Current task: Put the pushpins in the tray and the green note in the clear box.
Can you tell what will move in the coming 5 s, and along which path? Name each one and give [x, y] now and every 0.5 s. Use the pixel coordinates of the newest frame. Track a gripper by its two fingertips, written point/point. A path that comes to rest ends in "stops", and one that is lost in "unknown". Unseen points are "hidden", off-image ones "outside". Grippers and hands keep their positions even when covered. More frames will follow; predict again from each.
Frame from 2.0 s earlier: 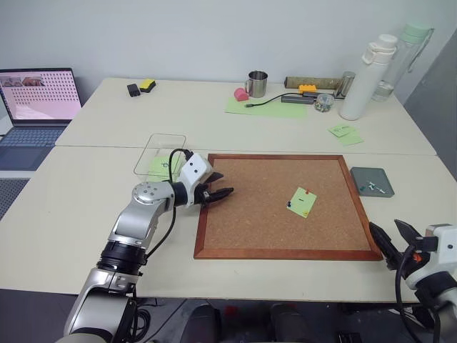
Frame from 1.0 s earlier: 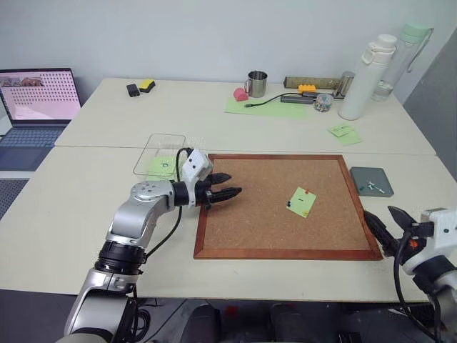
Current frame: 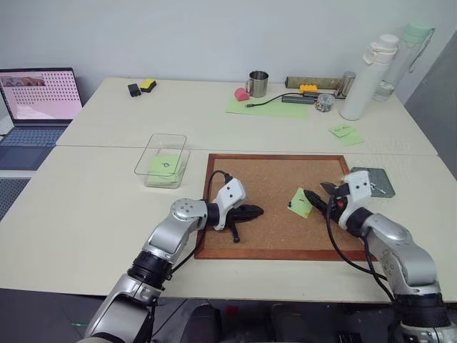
red pushpin: hidden hidden [305, 191] [305, 191] [305, 191] hidden hidden hidden hidden hidden [361, 177]
right gripper: [303, 189]/[321, 183] [298, 189]/[314, 182] [294, 190]/[310, 184] [293, 189]/[308, 184] [297, 188]/[304, 185] [300, 184]/[302, 183] [301, 177]/[303, 176] [354, 164]/[356, 162] [366, 169]/[368, 168] [344, 173]/[360, 169] [298, 206]/[311, 199]

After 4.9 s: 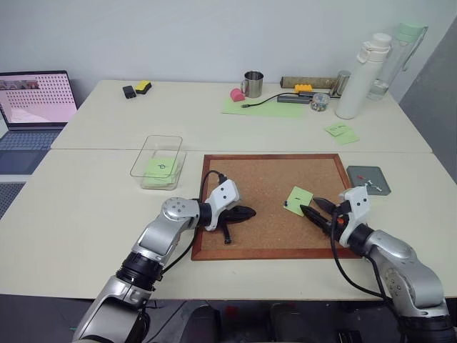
yellow pushpin: [302, 212] [302, 212] hidden hidden hidden hidden hidden [364, 182] stops
left gripper: [255, 211]/[256, 214] [255, 211]/[256, 214] [255, 211]/[256, 214] [255, 211]/[256, 214] [254, 211]/[255, 214] [253, 212]/[254, 215] [253, 212]/[254, 215] [253, 212]/[253, 215] [252, 212]/[253, 215] [252, 213]/[253, 216] [264, 200]/[267, 208]
right gripper: [300, 205]/[313, 198] [292, 212]/[305, 204] [296, 208]/[301, 204] [308, 193]/[310, 190] [354, 174]/[356, 173] [360, 172]/[372, 170] [322, 183]/[335, 177] [284, 198]/[296, 191] [279, 201]/[284, 198] [280, 198]/[283, 196] [303, 184]/[305, 181]

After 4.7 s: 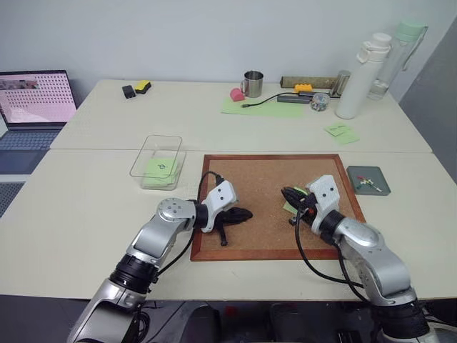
green note: [298, 202] [299, 202] [300, 203] [299, 203] [300, 203] [301, 202] [302, 202] [302, 202] [305, 200] [313, 197] [318, 196]
left gripper: [252, 213]/[253, 216] [272, 192]/[277, 203] [291, 171]/[300, 190] [302, 169]/[312, 193] [292, 172]/[301, 195] [274, 172]/[285, 197] [261, 174]/[273, 204] [259, 176]/[270, 207] stops
right gripper: [281, 190]/[283, 188] [318, 179]/[320, 177] [355, 169]/[357, 166] [372, 167]/[374, 165] [363, 169]/[376, 165] [332, 189]/[358, 177] [295, 212]/[316, 194] [292, 211]/[313, 194] [295, 208]/[309, 197] [305, 201]/[312, 197] [310, 197]/[321, 192]

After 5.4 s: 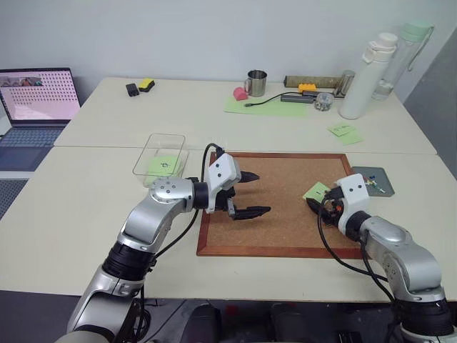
green note: [318, 196] [318, 196] [320, 197] [318, 196] [318, 195] [305, 186] [275, 163] [245, 141] [189, 136] [162, 146] [163, 155]
left gripper: [260, 177]/[271, 209] [260, 179]/[271, 209] [269, 184]/[280, 216] [300, 186]/[318, 215] [309, 186]/[331, 211] [292, 183]/[311, 200] [265, 165]/[278, 177] [237, 148]/[245, 155] [187, 148]/[191, 151] [159, 153]/[169, 156] [157, 148]/[187, 156]
right gripper: [306, 199]/[325, 191] [303, 186]/[331, 182] [308, 189]/[336, 185] [350, 216]/[377, 201] [361, 221]/[385, 203] [351, 217]/[375, 197] [327, 204]/[349, 182] [304, 191]/[324, 166] [277, 192]/[294, 165] [273, 198]/[288, 171] [281, 197]/[298, 170]

